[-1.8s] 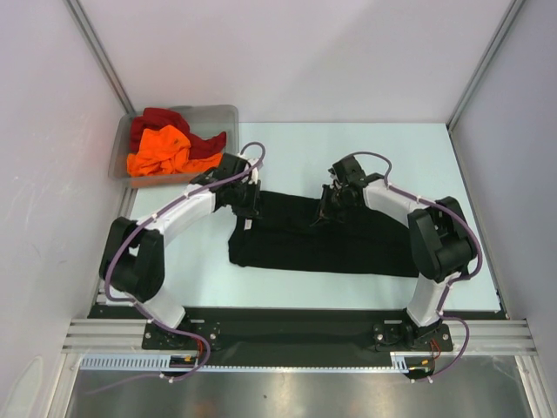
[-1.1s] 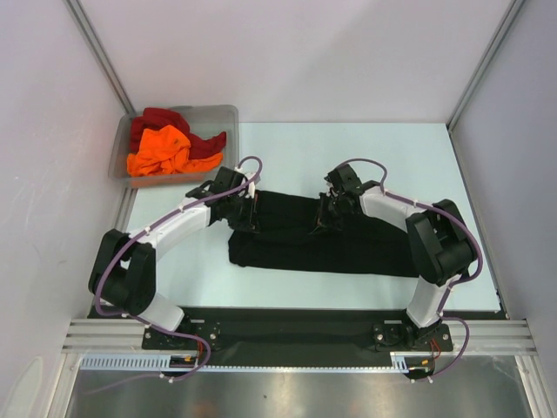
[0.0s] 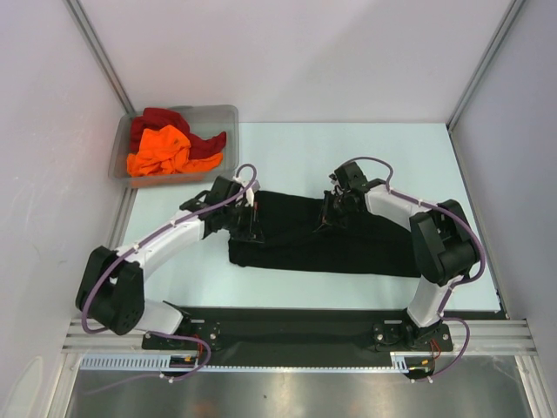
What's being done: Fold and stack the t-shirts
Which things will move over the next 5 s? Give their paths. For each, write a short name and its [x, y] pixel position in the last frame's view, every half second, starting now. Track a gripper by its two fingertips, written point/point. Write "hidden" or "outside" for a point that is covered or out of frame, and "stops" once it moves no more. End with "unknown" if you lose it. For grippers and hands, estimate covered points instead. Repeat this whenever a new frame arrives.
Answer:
robot's left gripper: [263, 240]/[263, 240] [269, 251]/[269, 251] [268, 246]/[268, 246] [276, 206]/[276, 206] [275, 192]/[275, 192] [280, 190]/[280, 190] [285, 188]/[285, 188] [265, 185]/[277, 185] [283, 215]/[286, 215] [274, 225]/[280, 225] [237, 229]/[259, 230]
robot's right gripper: [316, 230]/[316, 230] [316, 230]/[316, 230] [317, 230]/[317, 230] [319, 216]/[319, 216] [323, 213]/[323, 213] [322, 227]/[322, 227] [323, 230]/[323, 230] [327, 220]/[339, 226] [305, 220]/[308, 221] [318, 230]/[328, 236] [357, 222]/[382, 236]

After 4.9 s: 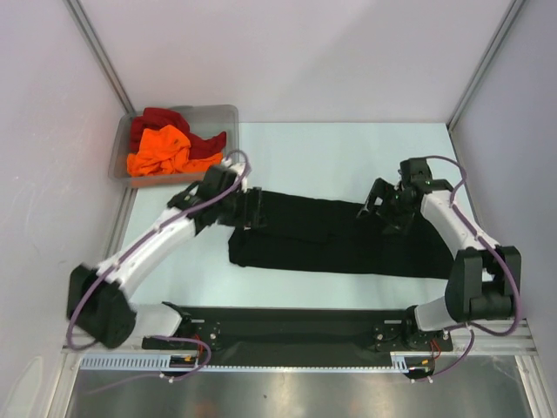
black t-shirt: [347, 236] [347, 236] [347, 236] [347, 236] [350, 234] [360, 225] [360, 215] [351, 208] [346, 208] stops
robot's left gripper: [242, 221]/[264, 223] [223, 273]/[242, 262] [236, 274]/[248, 259] [241, 266]/[250, 253] [244, 254]/[245, 253] [265, 202]/[265, 202] [267, 161]/[267, 161] [264, 157]/[273, 152] [240, 140]/[258, 133] [258, 221]/[272, 220] [248, 220]/[262, 220]
robot's right gripper: [358, 217]/[382, 232] [307, 195]/[333, 193] [281, 191]/[296, 184] [269, 199]/[278, 194] [273, 195]/[273, 195] [310, 169]/[310, 169] [314, 139]/[314, 140] [324, 126]/[334, 132] [383, 137]/[409, 145] [354, 244]/[368, 241] [347, 256]/[357, 252]

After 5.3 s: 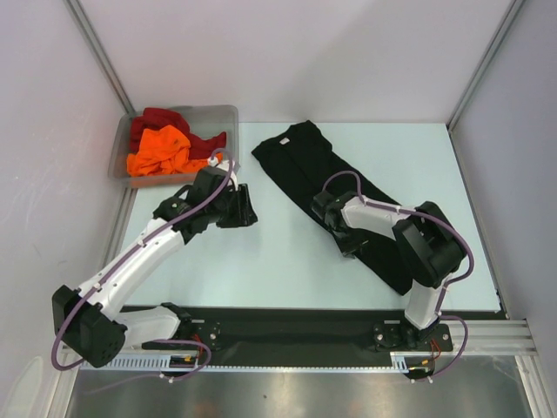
black t-shirt: [346, 208] [344, 209] [328, 220] [320, 227] [319, 228] [319, 228] [319, 228] [325, 219] [329, 215] stops
robot's left gripper: [241, 219]/[256, 218] [237, 210]/[251, 208] [219, 205]/[233, 202] [213, 201]/[227, 199] [228, 195]/[241, 191] [236, 200]/[248, 196] [237, 199]/[249, 194] [242, 200]/[254, 196] [267, 207]/[279, 203] [270, 270]/[283, 266] [282, 299]/[292, 295]
robot's right gripper: [354, 256]/[361, 253] [359, 254]/[359, 254] [323, 264]/[323, 264] [282, 271]/[291, 268] [319, 162]/[335, 166] [327, 153]/[337, 157] [326, 149]/[329, 151] [339, 145]/[339, 145] [360, 138]/[370, 147] [376, 203]/[393, 213] [362, 279]/[379, 288]

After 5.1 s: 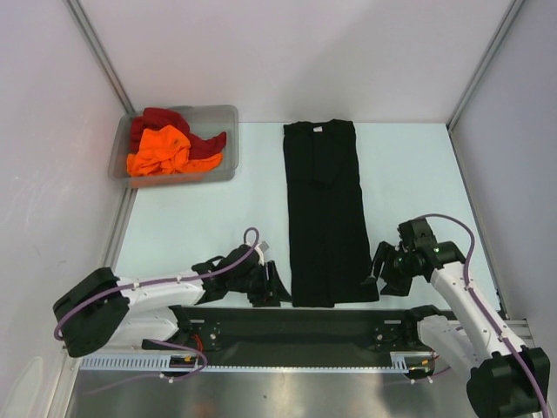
black t-shirt: [329, 214] [329, 214] [329, 214] [328, 215] [327, 216] [322, 220] [321, 204] [321, 189] [322, 186] stops
robot's left gripper: [281, 303]/[292, 299] [288, 305]/[299, 301] [293, 304]/[302, 300] [296, 303]/[300, 301] [292, 302]/[292, 302] [281, 306]/[281, 306] [289, 266]/[289, 266] [291, 203]/[291, 203] [290, 196]/[290, 196] [290, 191]/[290, 191] [290, 187]/[290, 187]
robot's right gripper: [363, 282]/[380, 292] [369, 288]/[385, 299] [371, 293]/[380, 300] [374, 296]/[374, 296] [373, 297]/[373, 297] [363, 308]/[363, 308] [358, 276]/[358, 276] [350, 210]/[350, 210] [354, 197]/[354, 197] [356, 195]/[356, 195] [355, 192]/[355, 192]

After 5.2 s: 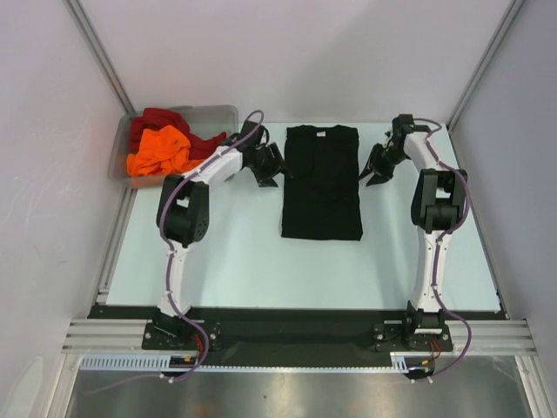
robot's left gripper: [278, 185]/[291, 176] [310, 202]/[315, 201] [295, 230]/[297, 229] [289, 228]/[294, 228] [282, 237]/[286, 236] [302, 220]/[306, 219] [298, 239]/[302, 238] [285, 243]/[289, 243] [301, 204]/[305, 203] [296, 195]/[299, 192] [296, 182]/[300, 179]
robot's right gripper: [360, 180]/[367, 185] [346, 208]/[347, 209] [341, 229]/[342, 229] [346, 230]/[347, 232] [345, 237]/[346, 239] [329, 225]/[331, 226] [334, 243]/[336, 244] [351, 238]/[352, 239] [344, 201]/[344, 201] [345, 187]/[345, 187] [359, 172]/[360, 173]

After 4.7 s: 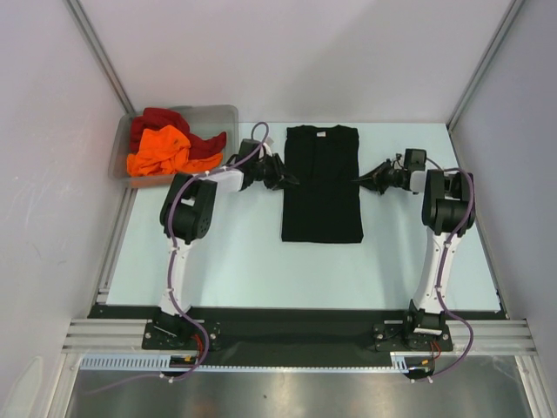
robot's left gripper: [295, 185]/[298, 182] [300, 182]/[307, 178] [318, 179]/[321, 177] [317, 186]/[319, 184] [312, 183]/[316, 180] [299, 176]/[306, 172] [276, 227]/[285, 222] [277, 250]/[282, 242] [281, 244]/[284, 236] [281, 240]/[285, 230] [282, 242]/[286, 230]
robot's right gripper: [354, 181]/[354, 181] [360, 167]/[361, 169] [328, 183]/[328, 183] [323, 187]/[323, 187] [344, 178]/[344, 179] [358, 176]/[363, 183] [353, 207]/[369, 220] [354, 237]/[365, 251] [356, 239]/[364, 252] [357, 234]/[363, 247] [358, 232]/[361, 243]

